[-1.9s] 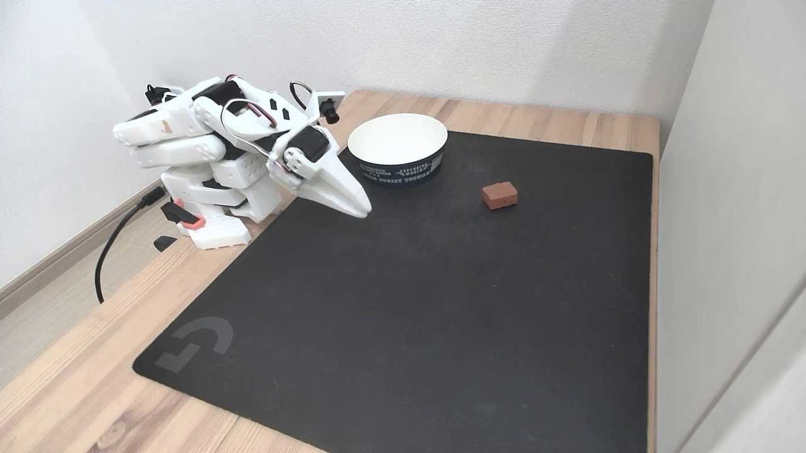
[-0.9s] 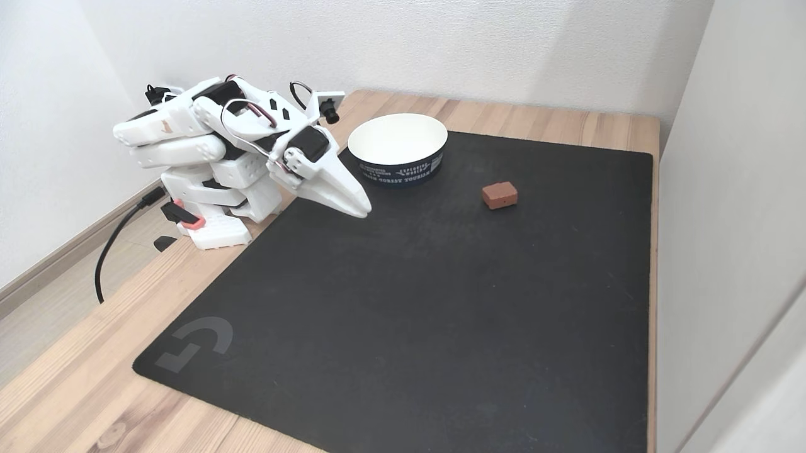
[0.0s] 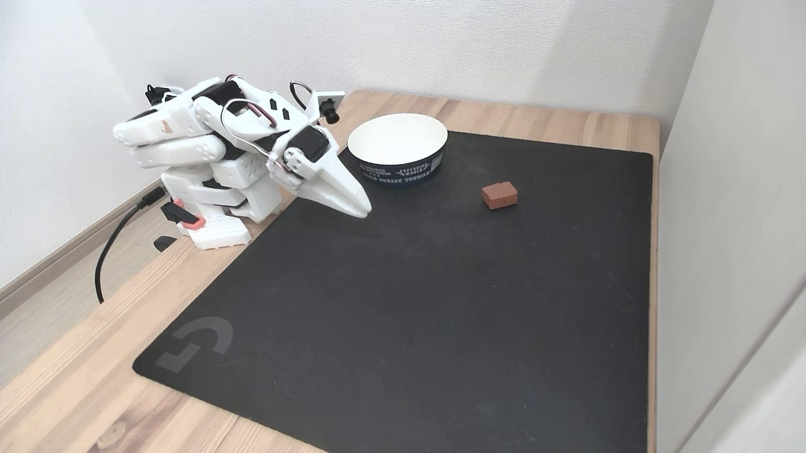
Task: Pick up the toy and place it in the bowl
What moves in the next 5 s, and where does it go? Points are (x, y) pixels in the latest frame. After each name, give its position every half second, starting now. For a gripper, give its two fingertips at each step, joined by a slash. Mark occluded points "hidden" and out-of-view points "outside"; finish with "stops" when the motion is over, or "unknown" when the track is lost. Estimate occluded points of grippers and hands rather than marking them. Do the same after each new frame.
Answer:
gripper: (363, 221)/(363, 220) (363, 221)/(363, 220) (363, 221)/(363, 220) (359, 218)/(359, 218) (400, 167)/(400, 167) (447, 163)/(447, 163) (484, 179)/(484, 179) (504, 184)/(504, 184) stops

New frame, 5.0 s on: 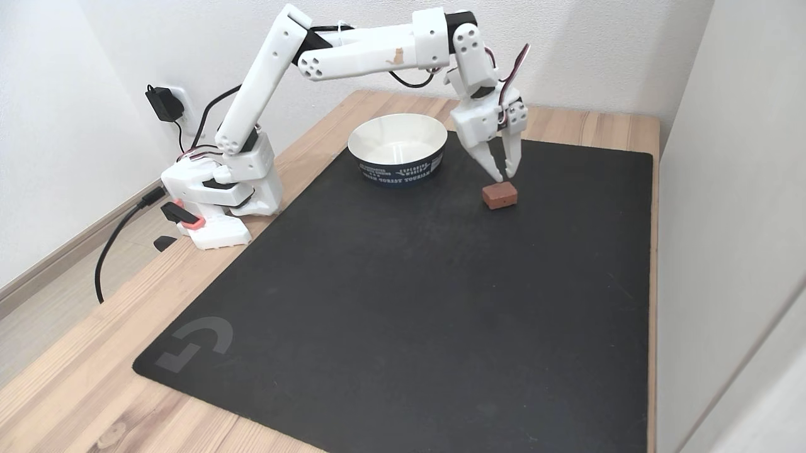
small brown toy block: (500, 195) (500, 195) (500, 195) (500, 195) (500, 195) (490, 198) (495, 180) (458, 137) (417, 116) (408, 147) (422, 147)
gripper: (507, 182)/(507, 182) (477, 195)/(467, 177) (477, 195)/(467, 177) (475, 213)/(465, 194) (475, 218)/(465, 199) (478, 217)/(474, 211) (487, 193)/(483, 188) (473, 124)/(469, 120) (411, 128)/(409, 123) (393, 142)/(389, 134) (399, 140)/(399, 137)

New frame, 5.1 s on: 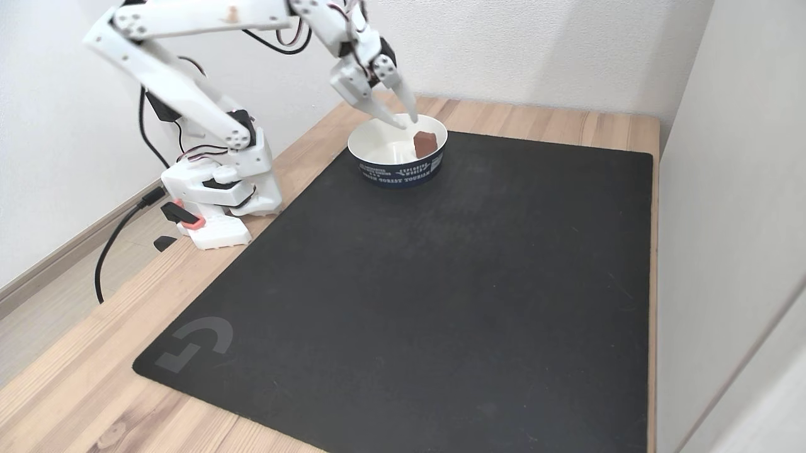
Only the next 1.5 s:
gripper: (407, 130)/(407, 129) (399, 133)/(399, 133) (379, 196)/(380, 196) (368, 215)/(368, 215)

